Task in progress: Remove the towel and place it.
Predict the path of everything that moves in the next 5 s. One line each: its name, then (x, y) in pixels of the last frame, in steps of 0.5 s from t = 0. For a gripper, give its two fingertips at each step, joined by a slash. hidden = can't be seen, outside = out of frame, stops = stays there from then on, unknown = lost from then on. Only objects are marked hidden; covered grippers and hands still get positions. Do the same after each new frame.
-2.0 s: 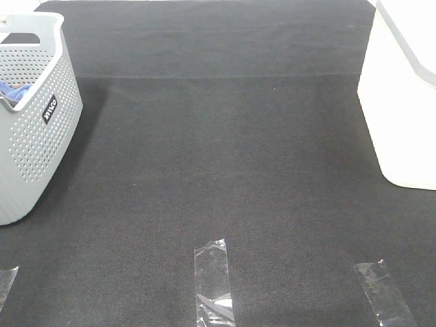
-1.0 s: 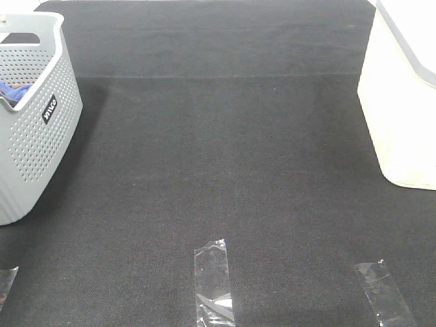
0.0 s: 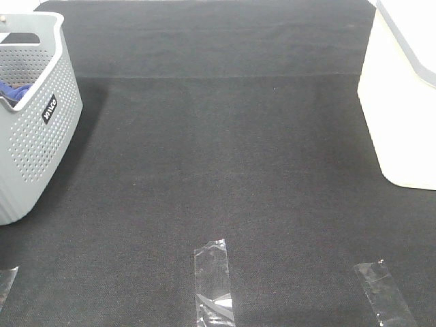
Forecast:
gray towel: hidden hidden hidden hidden (4, 97) (21, 87) (72, 83) (123, 80) (147, 78) (151, 81) (151, 80)
right gripper: outside outside outside outside outside outside outside outside (347, 124)/(385, 94) (310, 131)/(321, 120) (278, 150)/(278, 140)

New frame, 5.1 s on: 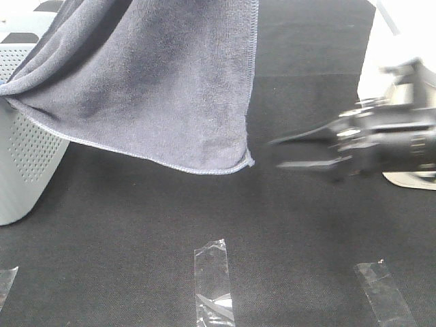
gray towel: (151, 80) (151, 80) (152, 80) (154, 78) (152, 79) (155, 79) (174, 73) (194, 67) (214, 58) (238, 40) (234, 41)
right gripper: (271, 155)/(270, 145) (230, 159)/(236, 148) (214, 165)/(223, 151) (224, 163)/(227, 158) (218, 164)/(221, 160) (223, 156)/(226, 151) (271, 109)/(274, 105) (319, 63)/(322, 58) (354, 29)/(357, 24) outside outside

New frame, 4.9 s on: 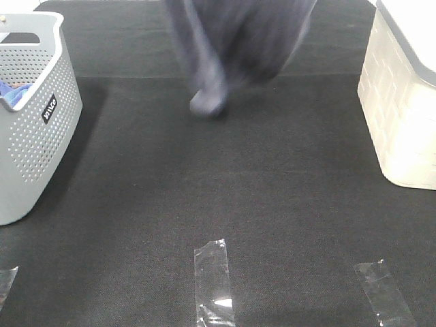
gray towel: (235, 37) (228, 65) (228, 76) (214, 62) (238, 45) (241, 56) (240, 80) (240, 125) (246, 179) (249, 221) (250, 232)
left gripper: outside outside (146, 26)/(151, 27) outside outside outside (140, 40)/(145, 41) (134, 133)/(140, 133) (124, 234)/(131, 234) outside outside
right gripper: outside outside (320, 22)/(324, 22) outside outside outside (335, 53)/(340, 53) (348, 131)/(354, 131) (394, 231)/(402, 231) outside outside

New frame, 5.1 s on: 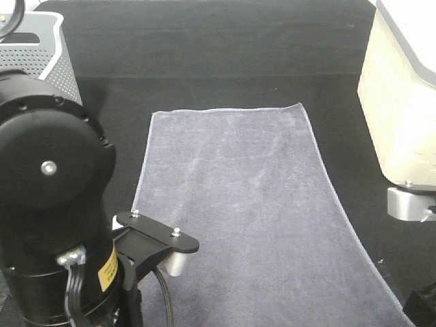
left gripper: outside outside outside (95, 126)/(140, 135) (107, 116)/(149, 123) (129, 96)/(165, 102) (133, 99)/(167, 102) (134, 109)/(165, 112) (145, 117)/(165, 121) (150, 114)/(162, 117) (155, 112)/(159, 113)
right gripper: outside outside (407, 279)/(435, 279) (367, 202)/(405, 197) (318, 129)/(362, 119) (287, 105)/(324, 95) (290, 95)/(326, 87) (295, 93)/(332, 88) (296, 93)/(332, 88) (288, 89)/(324, 85) (282, 88)/(316, 84)

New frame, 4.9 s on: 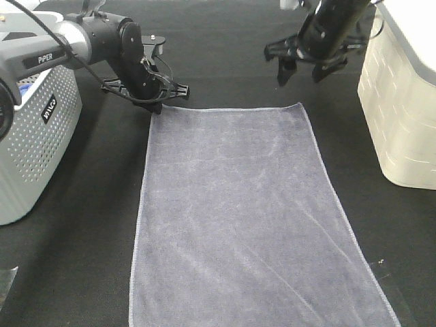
gray towel: (249, 230) (249, 230) (249, 230) (249, 228) (251, 213) (250, 203) (249, 209) (249, 211) (249, 212) stops
left gripper: (155, 112)/(159, 113) (155, 112)/(159, 113) (155, 112)/(159, 113) (155, 112)/(159, 113) (152, 83)/(157, 84) (156, 59)/(160, 60) (162, 56)/(166, 57) (163, 67)/(168, 68) (155, 54)/(165, 54) (145, 34)/(160, 35) (134, 14)/(156, 15)
right gripper: (281, 86)/(316, 82) (284, 104)/(313, 100) (287, 122)/(309, 118) (293, 111)/(298, 109) (296, 82)/(300, 81) (299, 51)/(303, 50) (294, 63)/(298, 63) (295, 65)/(300, 65) (296, 63)/(306, 64) (298, 60)/(315, 61) (300, 58)/(323, 59)

